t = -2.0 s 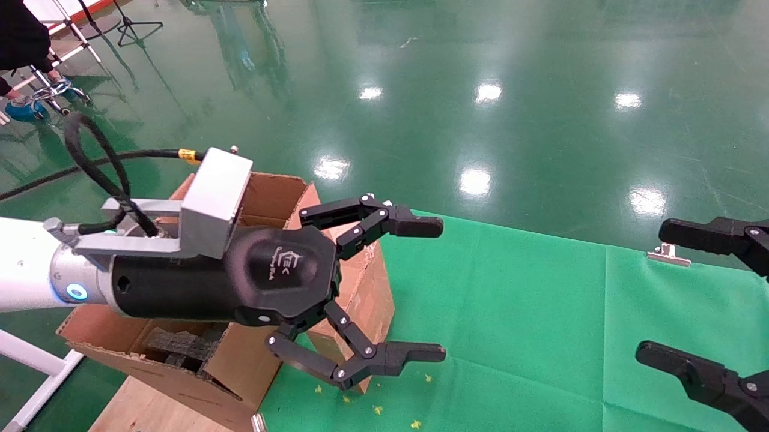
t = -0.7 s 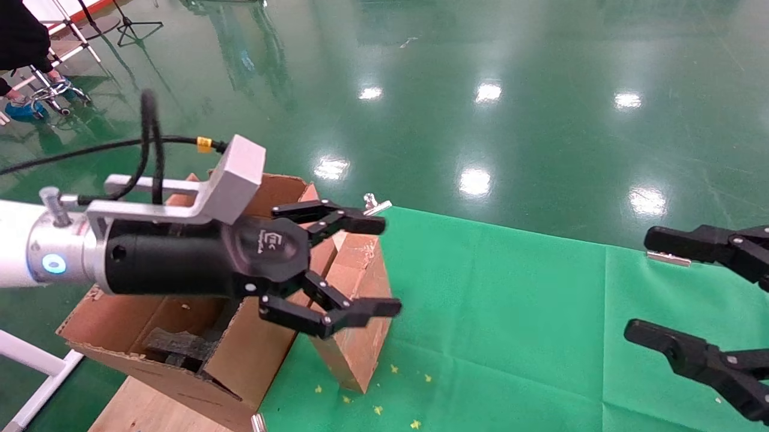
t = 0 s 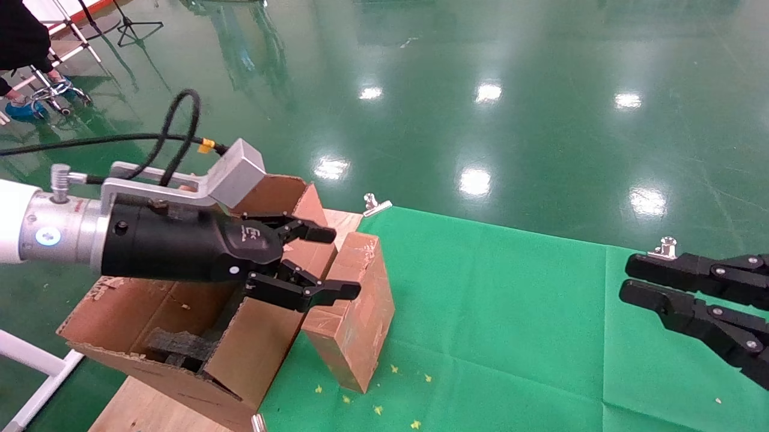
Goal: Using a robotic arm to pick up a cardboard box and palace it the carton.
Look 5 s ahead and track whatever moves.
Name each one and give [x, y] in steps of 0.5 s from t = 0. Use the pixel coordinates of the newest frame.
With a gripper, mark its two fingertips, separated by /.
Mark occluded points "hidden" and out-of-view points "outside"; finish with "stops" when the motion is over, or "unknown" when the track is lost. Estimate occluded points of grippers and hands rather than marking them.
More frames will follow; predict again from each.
small brown cardboard box: [352, 311] [352, 311] [352, 311] [352, 311] [355, 314] [358, 318] [316, 300] [245, 267] [173, 234] [150, 236] [161, 259]
robot's left gripper: [359, 282]/[344, 234] [363, 284]/[338, 250] [365, 300]/[335, 271] [363, 315]/[333, 286] [363, 314]/[335, 287] [361, 310]/[342, 292] [358, 252]/[350, 246] [247, 90]/[241, 87] [150, 162]/[144, 160] [142, 215]/[137, 213] [145, 241]/[140, 239]
robot's right gripper: [749, 330]/[756, 296] [749, 315]/[750, 308] [749, 314]/[750, 309] [749, 315]/[750, 308] [749, 328]/[755, 297] [761, 360]/outside outside outside stops

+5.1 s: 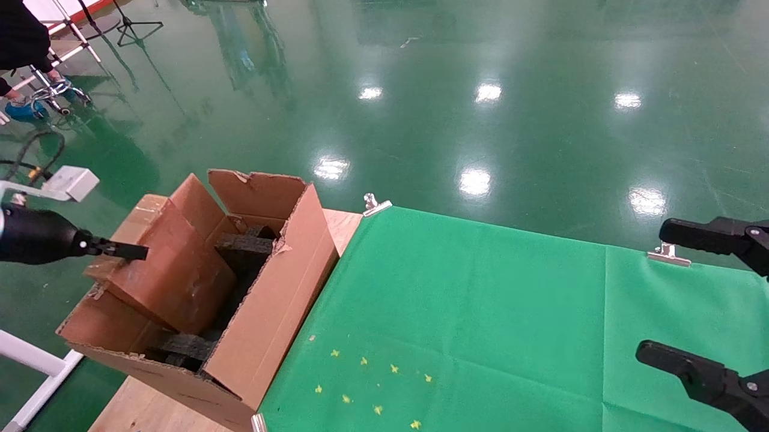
small brown cardboard box: [163, 264] [168, 275] [175, 275] [185, 285] [192, 289] [193, 289] [197, 292] [216, 310] stops
robot's left gripper: [146, 246]/[141, 245] [154, 261]/[149, 260] [166, 263]/[161, 262] [184, 278]/[180, 277] [194, 288]/[190, 287] [194, 289]/[188, 288] [194, 285]/[179, 282] [199, 261]/[170, 257] [220, 163]/[191, 172] [238, 106]/[219, 126] [272, 110]/[251, 117]

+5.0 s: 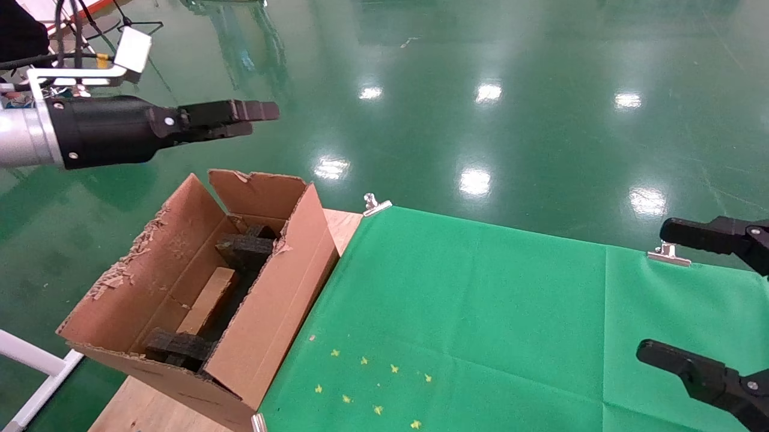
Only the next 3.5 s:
robot's left gripper: [268, 109]/[247, 117] [320, 133]/[299, 120] [374, 187]/[358, 146] [424, 293]/[419, 208] [442, 361]/[444, 248] [439, 347]/[439, 240] stops

